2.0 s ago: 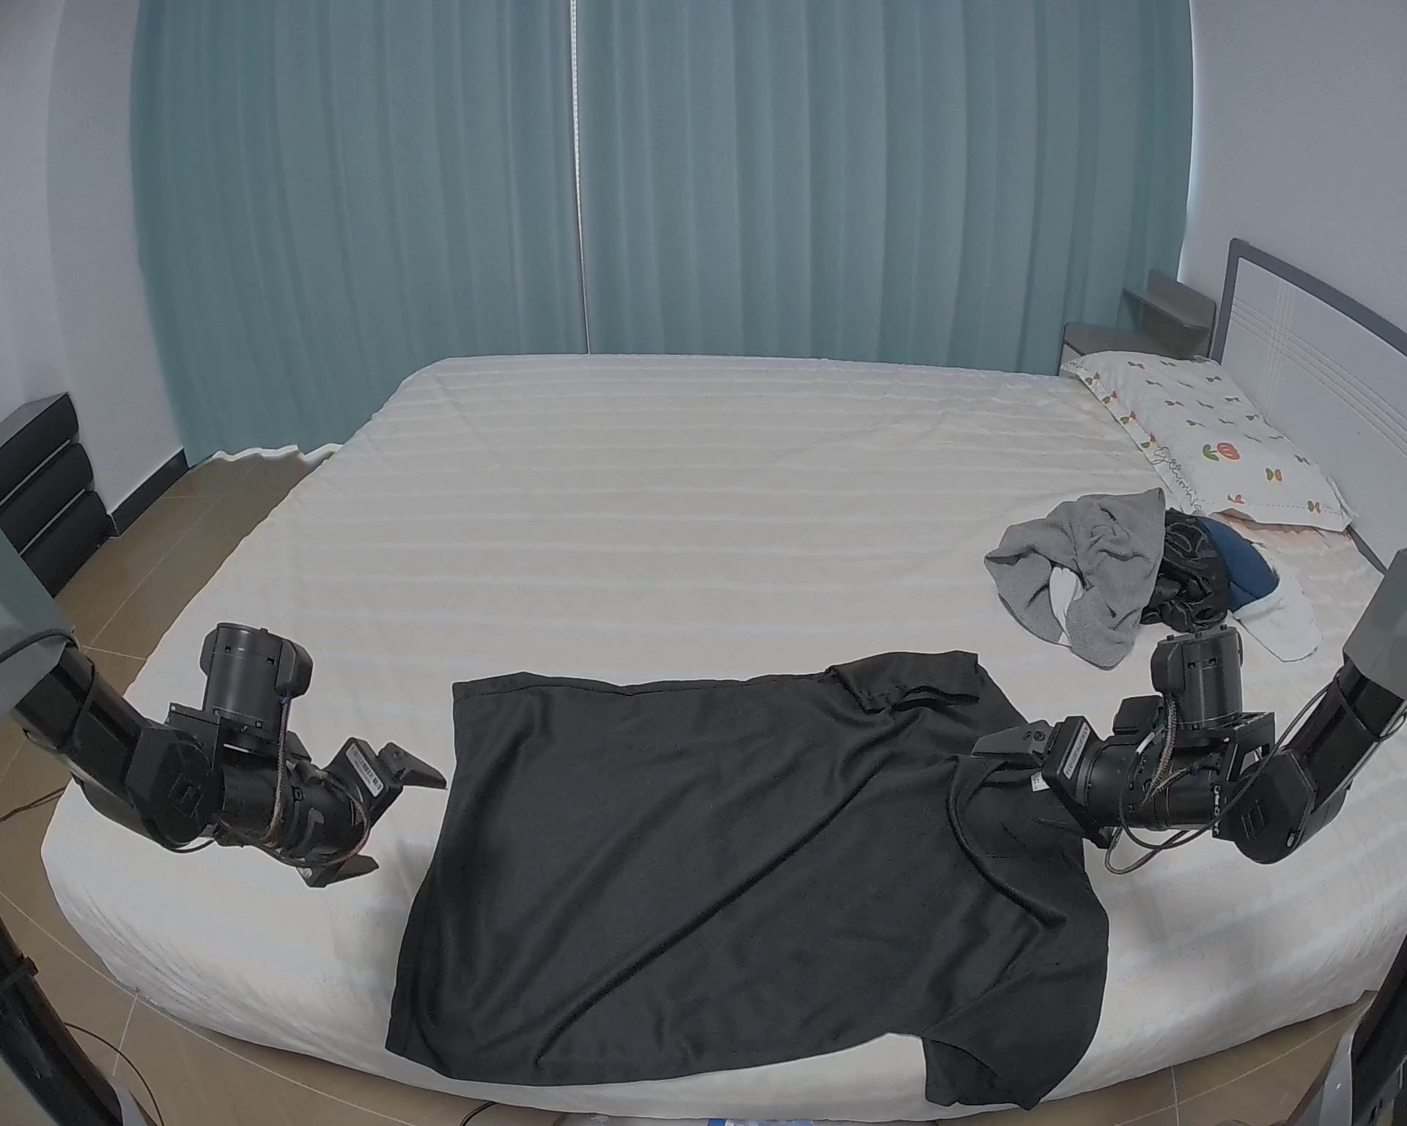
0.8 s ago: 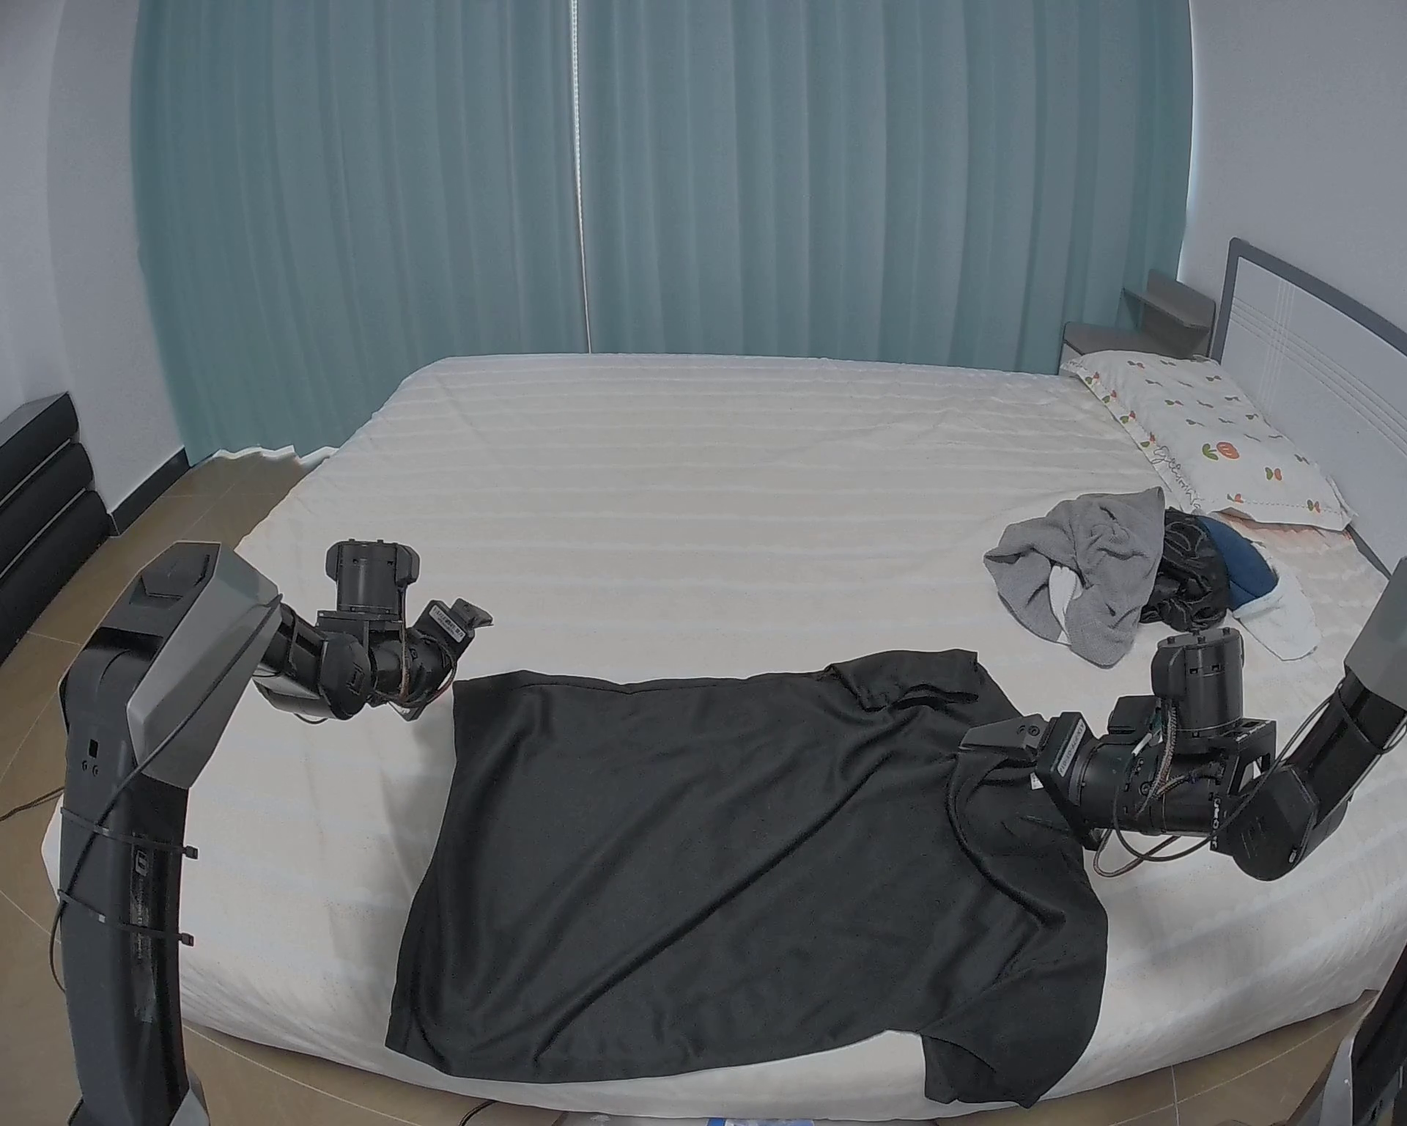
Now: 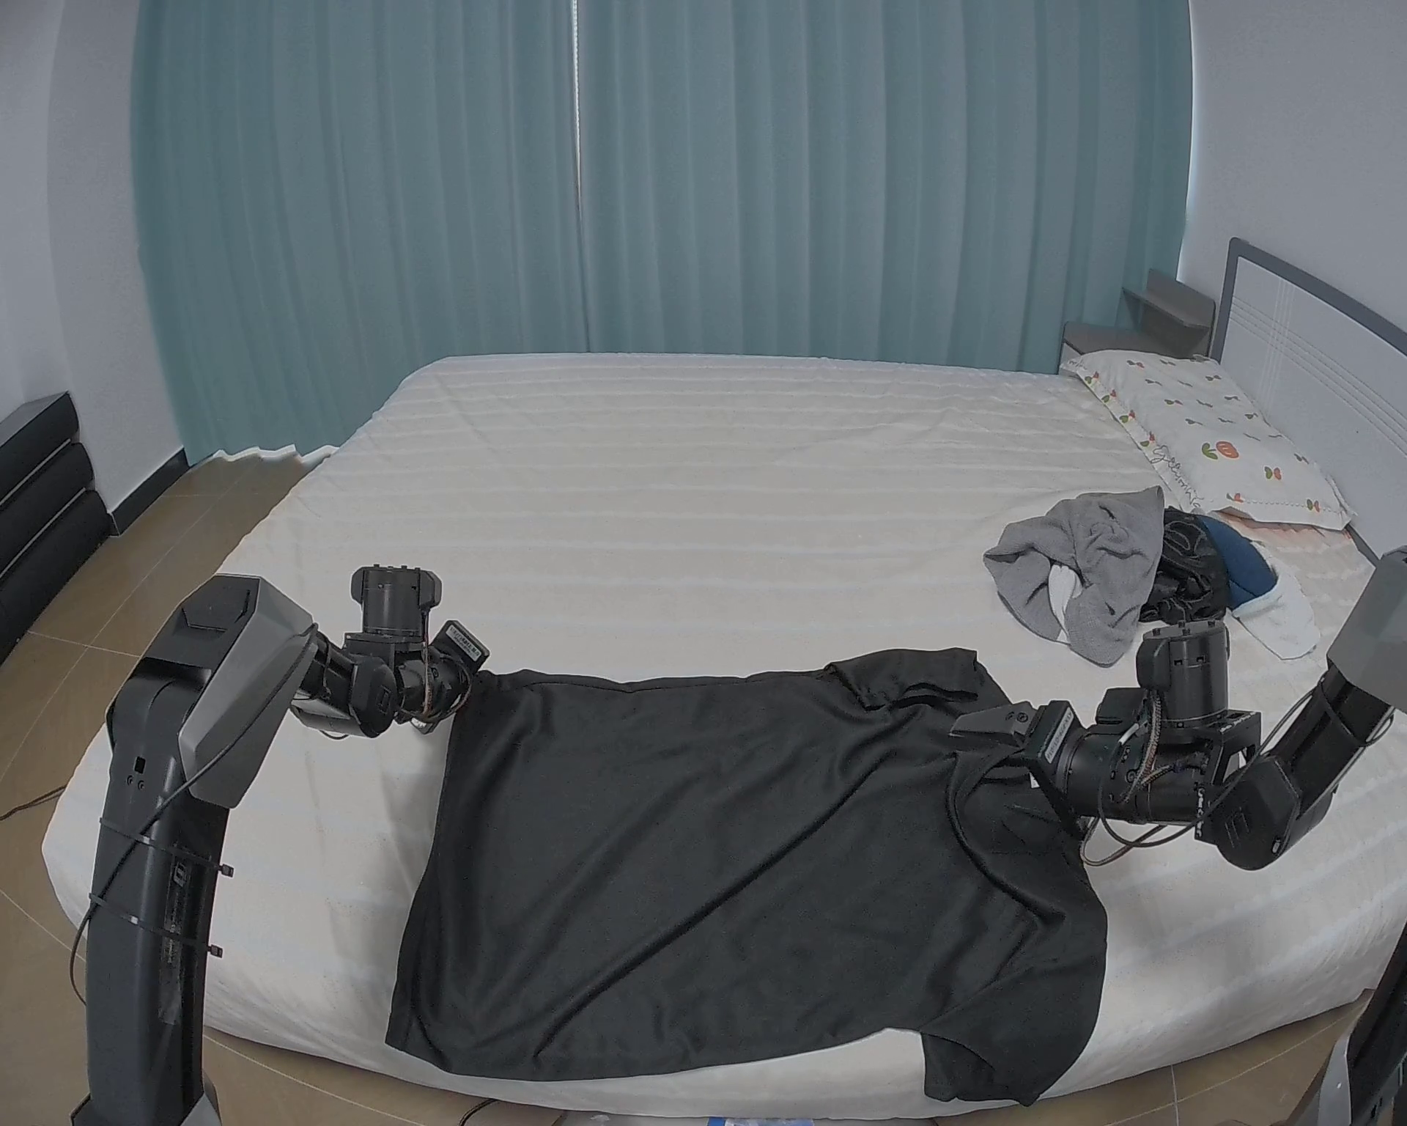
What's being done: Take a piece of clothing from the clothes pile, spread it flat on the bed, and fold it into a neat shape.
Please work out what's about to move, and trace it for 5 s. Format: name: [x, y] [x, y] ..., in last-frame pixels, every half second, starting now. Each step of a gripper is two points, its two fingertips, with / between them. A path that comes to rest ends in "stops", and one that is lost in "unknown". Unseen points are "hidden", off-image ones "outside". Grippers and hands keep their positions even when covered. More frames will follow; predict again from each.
black T-shirt: [761, 869] [750, 860] [747, 860] [749, 857] [751, 854] [743, 848] stops
robot's left gripper: [467, 671]/[470, 668] [447, 630]/[449, 626] [441, 635]/[443, 632] [441, 648]/[444, 644] [440, 653]/[443, 649] [424, 636]/[426, 632] [393, 613]/[395, 609] [395, 617]/[396, 613] [399, 625]/[401, 621] stops
robot's right gripper: [957, 714]/[1007, 786] [926, 628]/[978, 702] [897, 642]/[951, 708] [880, 581]/[931, 642] [904, 538]/[963, 577] [942, 573]/[998, 616] [961, 640]/[1013, 683] [981, 696]/[999, 707] [1021, 728]/[1025, 729] [1007, 753]/[1048, 767] [972, 654]/[1028, 695]

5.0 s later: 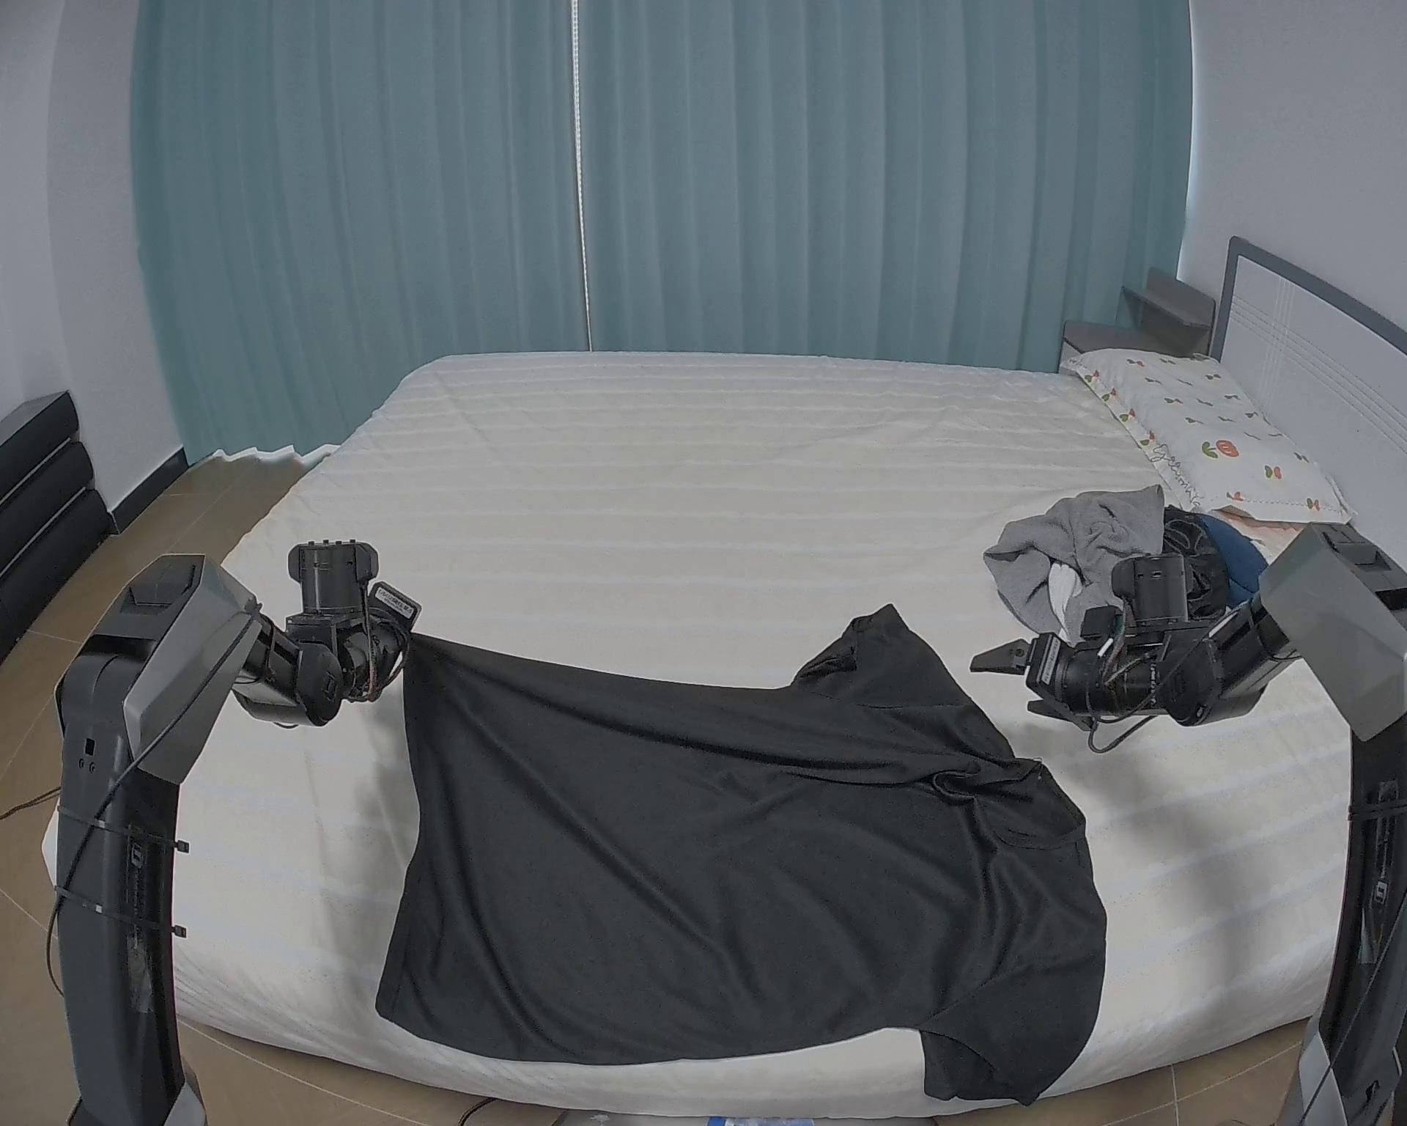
black T-shirt: [734, 851] [734, 845] [734, 839] [735, 833] [739, 830] [743, 827] [746, 820] [747, 807] [747, 794] [763, 779] [721, 776]
robot's left gripper: [401, 632]/[402, 628] [404, 635]/[406, 631] [403, 629]/[405, 625] [404, 577]/[406, 573] [414, 579]/[416, 575] [421, 635]/[449, 587] [409, 678]/[451, 608] [394, 769]/[442, 690] [394, 854]/[445, 773] [401, 861]/[451, 776] [402, 862]/[453, 778]
robot's right gripper: [972, 654]/[1028, 695] [928, 654]/[982, 698] [964, 627]/[966, 629] [989, 555]/[991, 558] [990, 543]/[993, 546] [966, 569]/[998, 605] [983, 599]/[1029, 654] [1011, 663]/[1058, 723] [1024, 752]/[1066, 815] [1020, 766]/[1063, 828] [1018, 765]/[1061, 827]

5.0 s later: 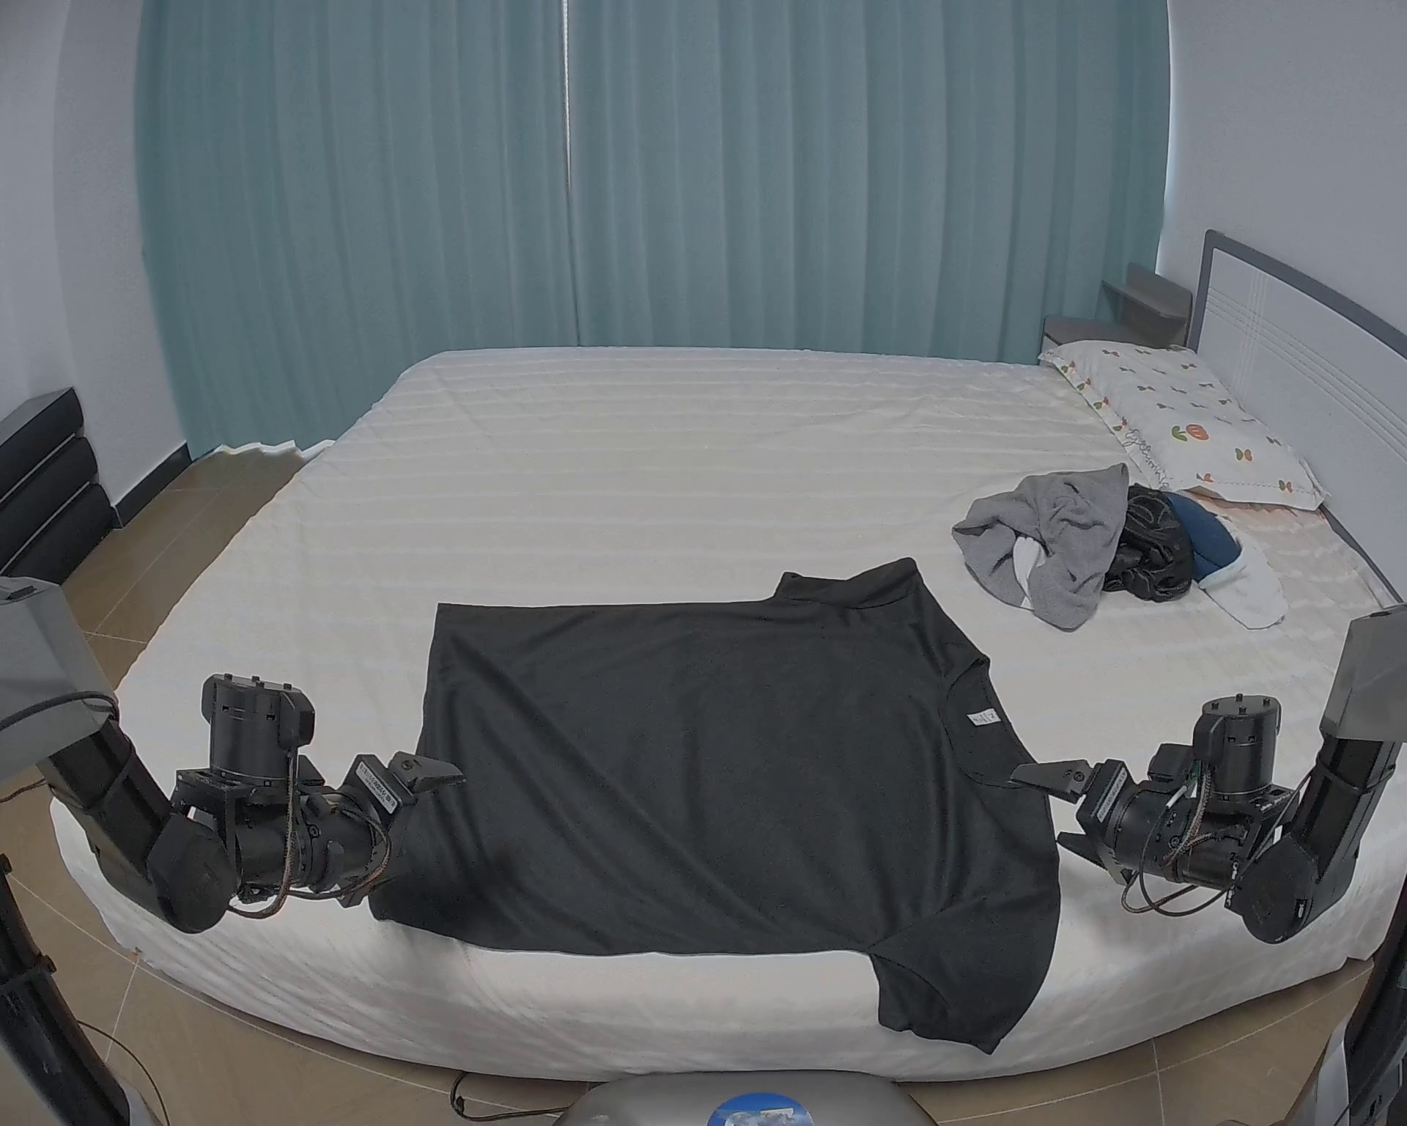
robot's left gripper: [402, 862]/[453, 778] [393, 875]/[446, 793] [374, 907]/[436, 838] [396, 874]/[420, 850] [378, 892]/[382, 889] [360, 893]/[364, 890] [362, 894]/[366, 891] [362, 894]/[366, 892] [352, 903]/[356, 900] [333, 895]/[338, 893] [351, 907]/[355, 905]
robot's right gripper: [1018, 765]/[1061, 827] [1010, 777]/[1055, 837] [1008, 784]/[1053, 843] [1005, 786]/[1051, 844] [1007, 796]/[1055, 851] [996, 848]/[1053, 890] [996, 859]/[1043, 889] [1050, 898]/[1053, 900] [1068, 924]/[1072, 924] [1076, 902]/[1079, 903] [1058, 878]/[1062, 880]

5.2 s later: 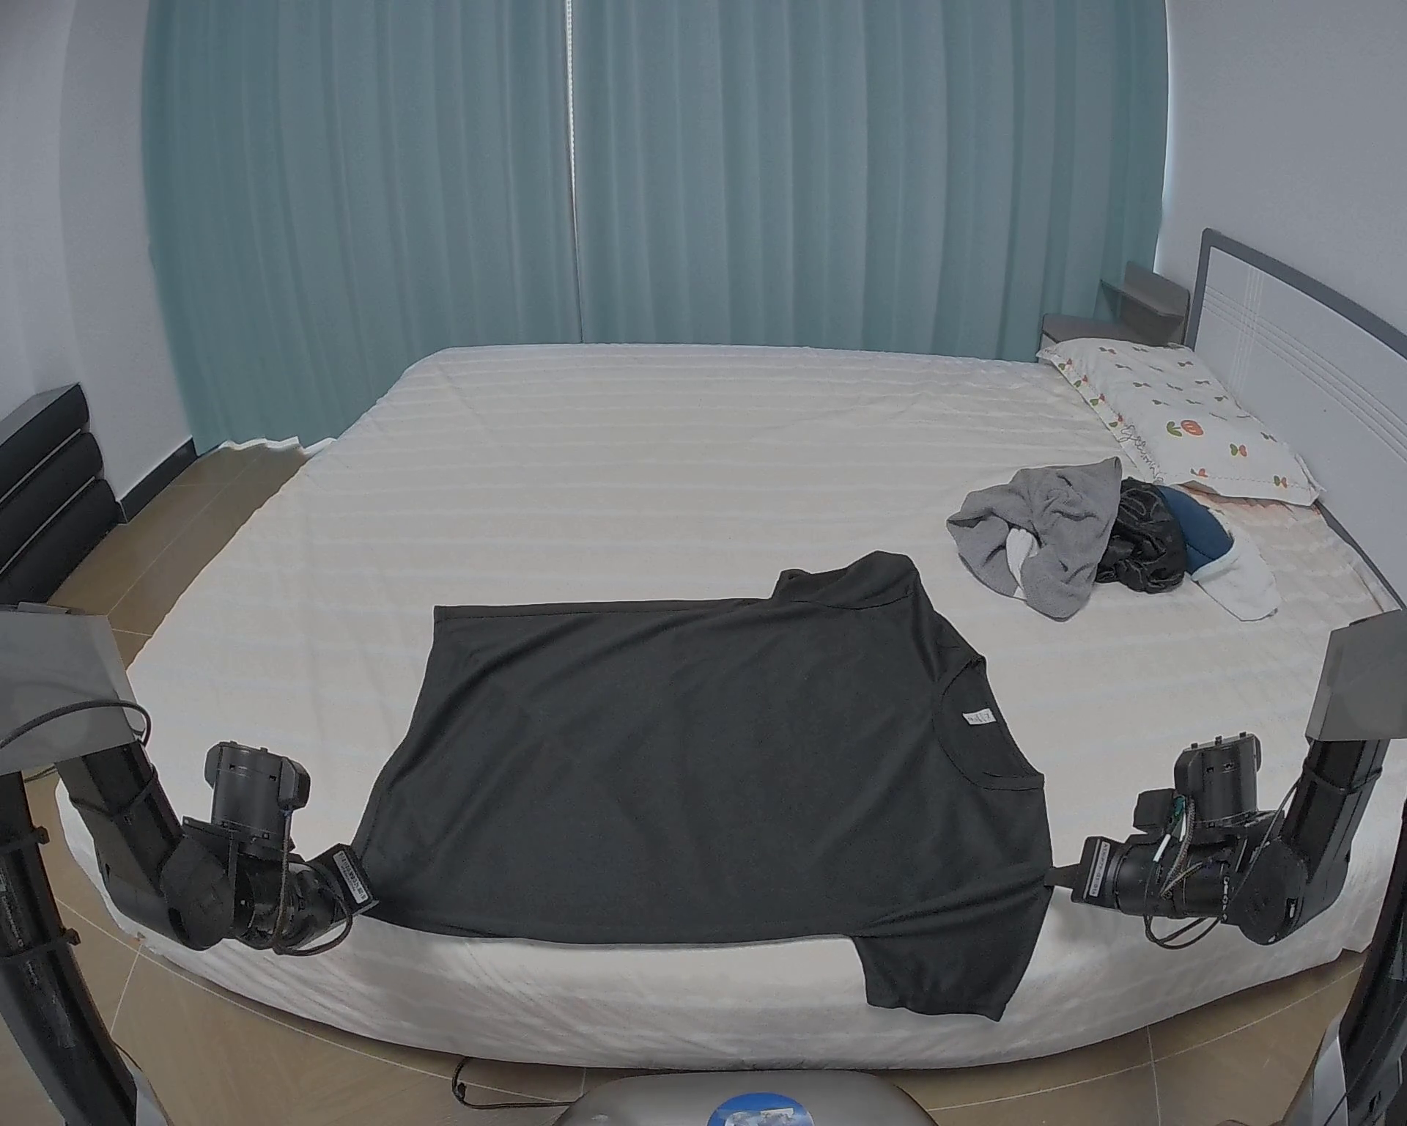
black T-shirt: [712, 774] [709, 763] [708, 761] [708, 761] [708, 761] [710, 766] [714, 774] [713, 790] [710, 812] [701, 831] [714, 794]
robot's left gripper: [354, 902]/[358, 899] [359, 899]/[364, 896] [361, 899]/[365, 896] [360, 897]/[364, 894] [359, 897]/[364, 894] [358, 900]/[362, 897] [346, 900]/[351, 898] [330, 914]/[334, 912] [321, 942]/[326, 941] [311, 969]/[316, 968] [310, 873]/[315, 872]
robot's right gripper: [1051, 860]/[1054, 861] [1023, 802]/[1038, 809] [1001, 833]/[1056, 854] [972, 863]/[1031, 879] [986, 874]/[1003, 879] [1028, 892]/[1031, 893] [1058, 942]/[1061, 942] [1070, 967]/[1073, 967] [1079, 991]/[1082, 990] [1089, 990]/[1092, 989] [1088, 894]/[1091, 894]

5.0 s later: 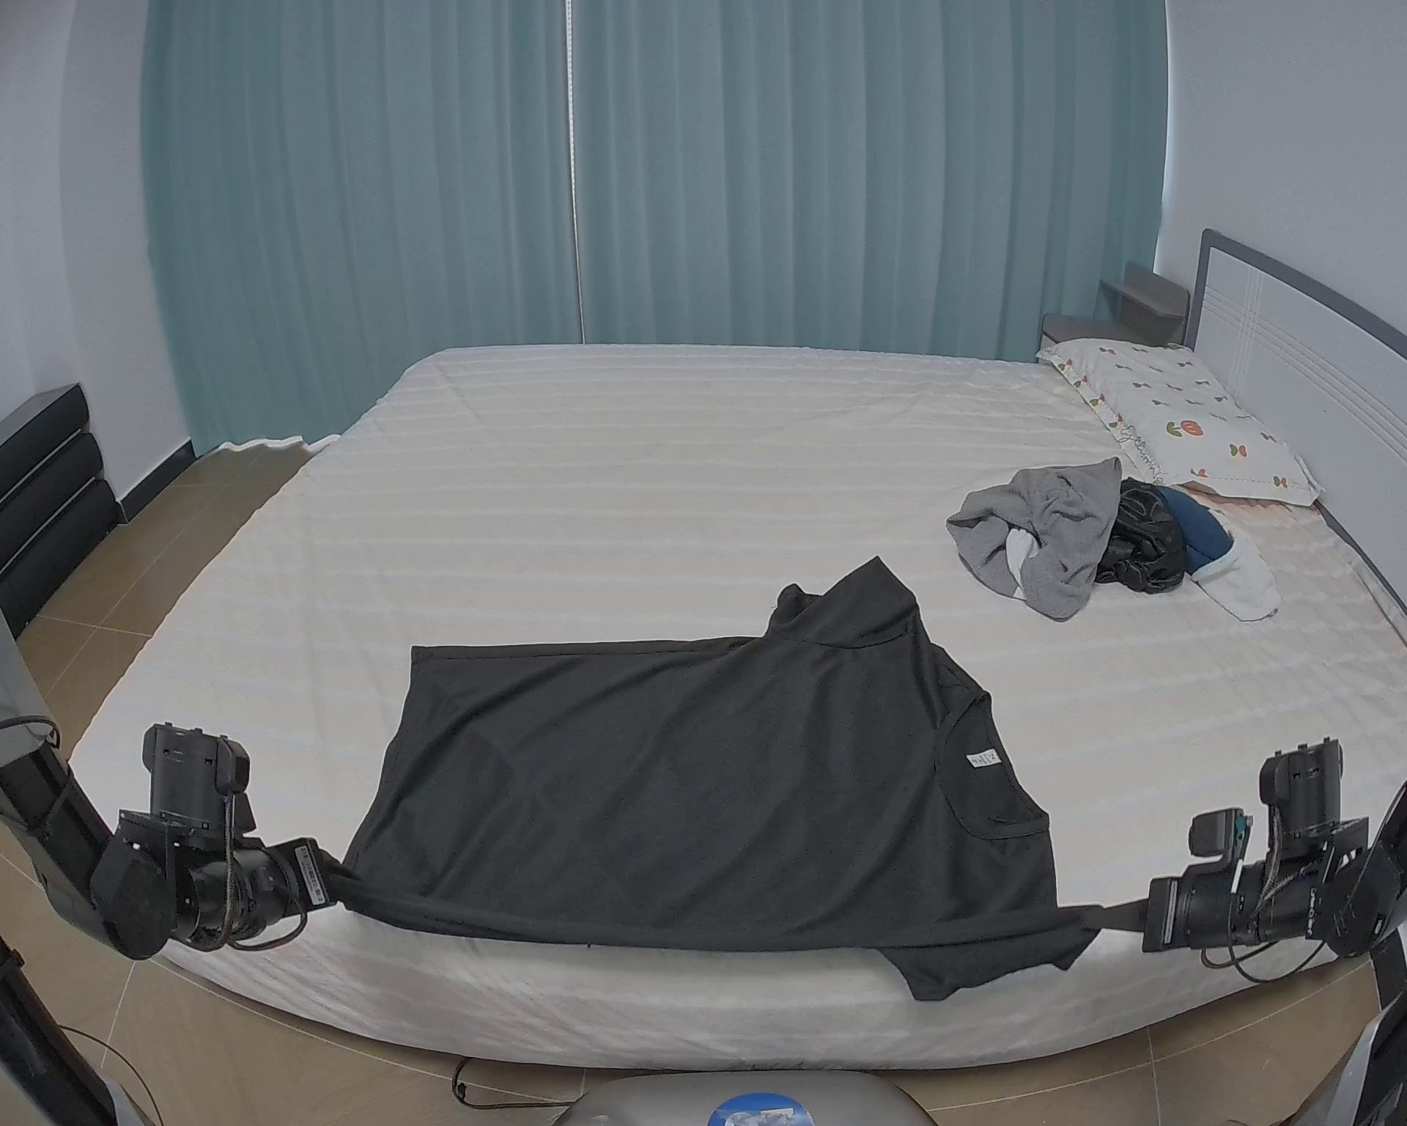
robot's left gripper: [310, 873]/[315, 872] [313, 810]/[317, 808] [310, 815]/[314, 812] [336, 795]/[341, 793] [355, 781]/[360, 779] [337, 794]/[403, 750] [348, 806]/[407, 738] [360, 813]/[411, 736] stops
robot's right gripper: [1088, 894]/[1091, 894] [1083, 821]/[1086, 821] [1080, 804]/[1083, 805] [1055, 770]/[1058, 771] [1024, 756]/[1027, 758] [986, 735]/[1037, 772] [955, 723]/[1005, 791] [905, 756]/[958, 826] [902, 766]/[957, 834] [900, 773]/[958, 842] [931, 802]/[934, 806]

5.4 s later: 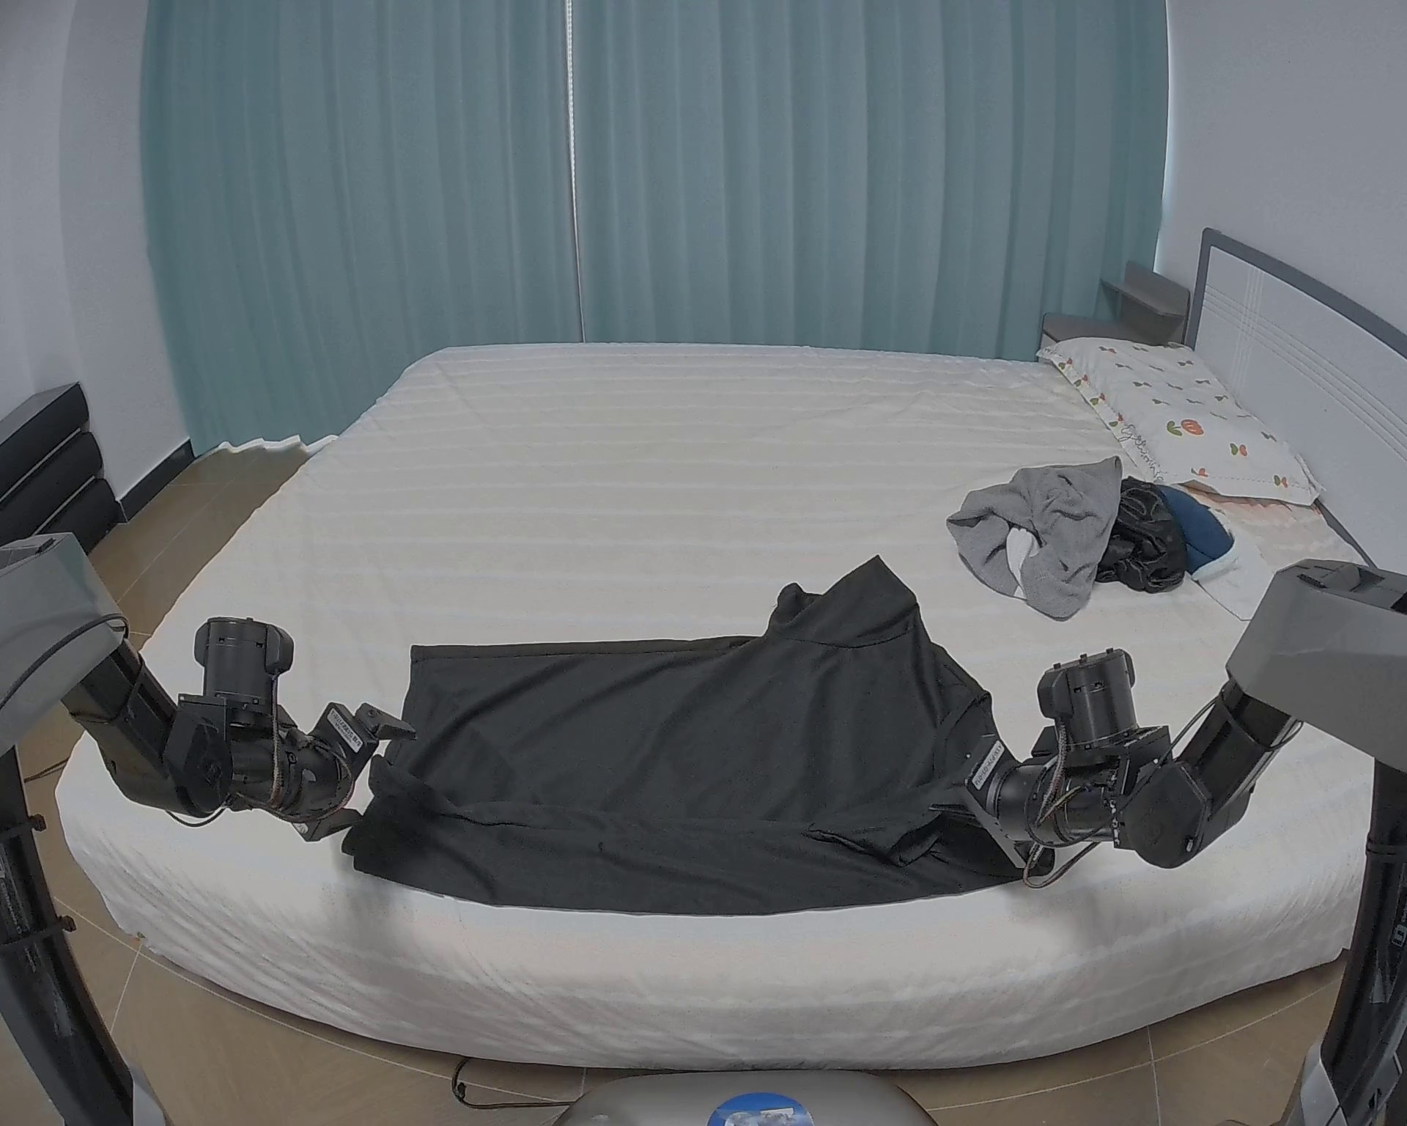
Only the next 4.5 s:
black T-shirt: [710, 772] [710, 772] [710, 772] [710, 802] [710, 828] stops
robot's left gripper: [358, 814]/[409, 736] [358, 813]/[409, 735] [356, 805]/[407, 726] [350, 798]/[399, 718] [343, 840]/[409, 784] [344, 846]/[416, 826] [371, 846]/[381, 842] [364, 820]/[368, 818] [345, 814]/[379, 782] [352, 836]/[406, 784]
robot's right gripper: [941, 790]/[944, 794] [948, 813]/[954, 820] [942, 737]/[997, 813] [961, 726]/[1010, 804] [965, 740]/[1014, 816] stops

